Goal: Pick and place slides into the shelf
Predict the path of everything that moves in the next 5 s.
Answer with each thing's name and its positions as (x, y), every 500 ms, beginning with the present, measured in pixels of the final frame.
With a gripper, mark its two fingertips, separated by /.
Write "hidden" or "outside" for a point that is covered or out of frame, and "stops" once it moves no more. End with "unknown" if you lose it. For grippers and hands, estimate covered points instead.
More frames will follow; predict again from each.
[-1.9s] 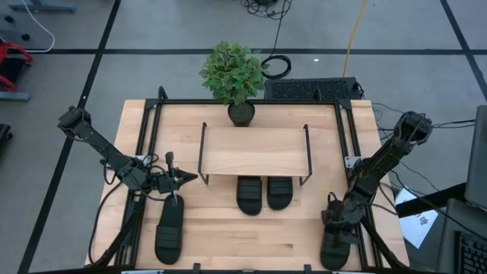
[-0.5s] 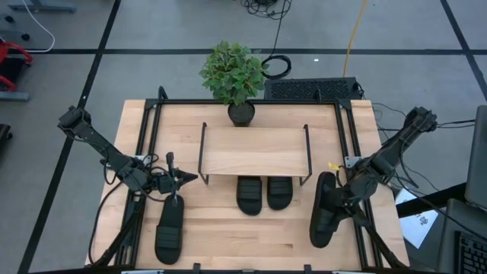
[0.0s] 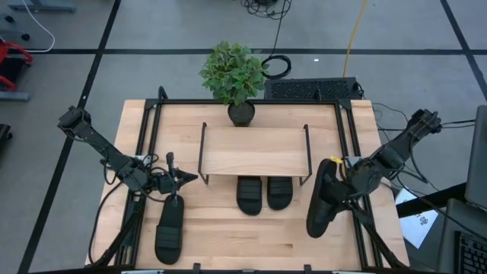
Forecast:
black slide sandal: (323, 198) (308, 171) (294, 142) (290, 132) (290, 139) (290, 145) (289, 147) (289, 147) (288, 146) (288, 146) (291, 139)
robot's right gripper: (329, 216)/(329, 216) (313, 192)/(312, 192) (298, 163)/(298, 163) (295, 148)/(295, 148) (288, 153)/(288, 153) (292, 158)/(292, 158) (289, 159)/(289, 158) (286, 153)/(286, 152) (287, 151)/(286, 148) (288, 151)/(287, 144) (292, 147)/(290, 139)

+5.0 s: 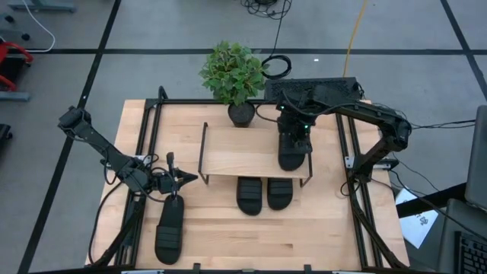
robot's left gripper: (198, 177)/(198, 178) (198, 177)/(198, 178) (198, 177)/(198, 178) (198, 177)/(198, 178) (198, 177)/(198, 178) (195, 167)/(196, 168) (193, 159)/(193, 160) (191, 156)/(192, 157) (191, 152)/(192, 153) (194, 156)/(194, 157) (199, 161)/(199, 162)
robot's right gripper: (292, 147)/(290, 139) (287, 145)/(286, 137) (290, 127)/(290, 120) (293, 135)/(293, 128) (294, 127)/(294, 120) (287, 127)/(287, 119) (296, 139)/(296, 138) (302, 143)/(302, 143) (311, 155)/(311, 155) (307, 169)/(307, 169) (308, 170)/(308, 170)

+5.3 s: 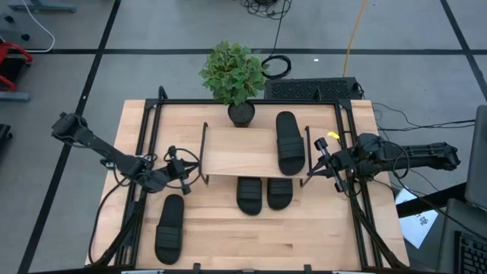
black slide sandal: (170, 230) (170, 230) (170, 230) (170, 230) (170, 230) (170, 230) (170, 230) (170, 230) (170, 230) (171, 225) (174, 218)
robot's left gripper: (201, 164)/(202, 164) (203, 164)/(204, 165) (190, 152)/(191, 153) (180, 173)/(180, 174) (165, 196)/(165, 196) (172, 205)/(172, 211) (168, 217)/(169, 232) (167, 227)/(168, 241) (170, 233)/(170, 246) (170, 244)/(170, 246) (173, 240)/(173, 240)

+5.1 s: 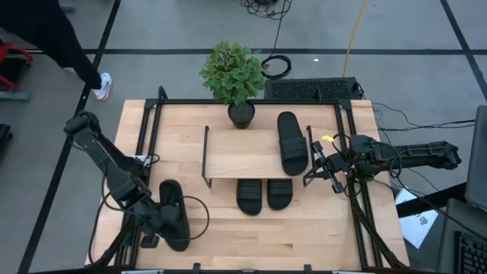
black slide sandal: (174, 216) (191, 210) (209, 194) (223, 168) (235, 137) (233, 136) (232, 153) (231, 157) (230, 155) stops
robot's left gripper: (174, 234)/(174, 234) (188, 223)/(188, 223) (208, 218)/(208, 218) (222, 175)/(222, 175) (242, 137)/(242, 137) (230, 152)/(230, 152) (231, 165)/(231, 165) (234, 161)/(234, 161) (233, 160)/(233, 160) stops

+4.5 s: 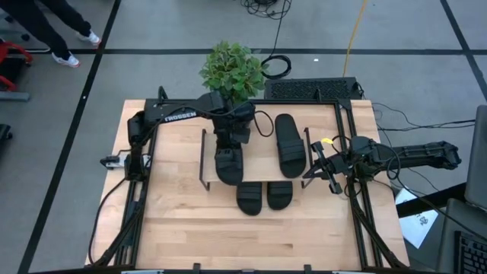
robot's left gripper: (232, 160)/(232, 160) (234, 156)/(233, 159) (234, 154)/(232, 164) (234, 145)/(229, 158) (233, 149)/(230, 157) (233, 188)/(233, 189) (250, 177)/(250, 177) (207, 167)/(207, 167) (197, 179)/(197, 179) (189, 161)/(189, 161) (185, 161)/(185, 161)
robot's right gripper: (304, 177)/(304, 177) (304, 177)/(304, 177) (304, 177)/(304, 177) (304, 177)/(304, 177) (303, 177)/(303, 177) (302, 181)/(302, 181) (299, 174)/(299, 174) (302, 171)/(302, 171) (315, 171)/(315, 171) stops

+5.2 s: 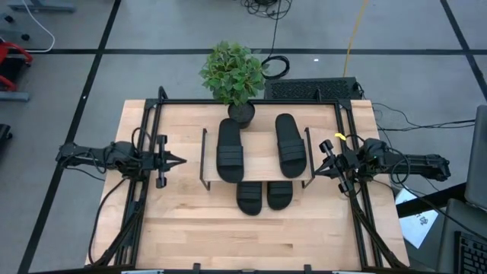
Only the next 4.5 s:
robot's right gripper: (314, 173)/(314, 173) (314, 173)/(314, 173) (314, 173)/(314, 173) (314, 173)/(314, 173) (314, 173)/(314, 173) (313, 170)/(313, 170) (307, 157)/(307, 157) stops

